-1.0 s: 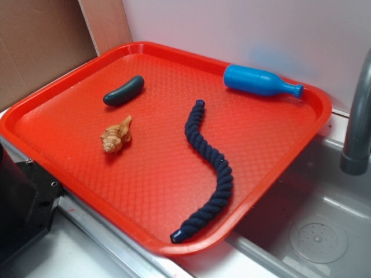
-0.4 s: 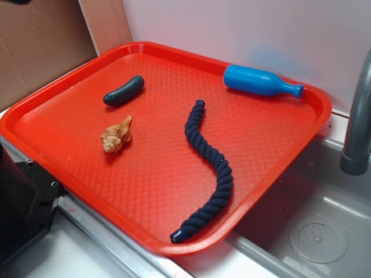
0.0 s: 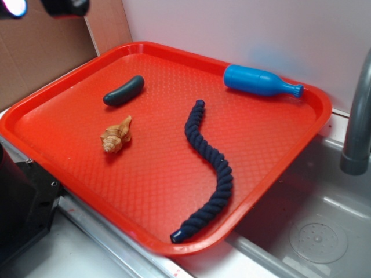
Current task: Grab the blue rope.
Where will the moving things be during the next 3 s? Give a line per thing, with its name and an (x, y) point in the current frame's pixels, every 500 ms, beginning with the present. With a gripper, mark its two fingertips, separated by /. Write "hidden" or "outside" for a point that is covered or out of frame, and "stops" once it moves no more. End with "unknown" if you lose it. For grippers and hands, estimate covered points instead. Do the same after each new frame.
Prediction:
dark blue twisted rope: (219, 166) (219, 166) (219, 166) (215, 163) (196, 150) (176, 136) (157, 123)
robot's right gripper: (29, 22)/(77, 17) (109, 66)/(164, 49) (168, 118)/(221, 103) (180, 148)/(228, 139) (197, 147)/(229, 139) (192, 138)/(212, 137) (168, 74)/(187, 79)

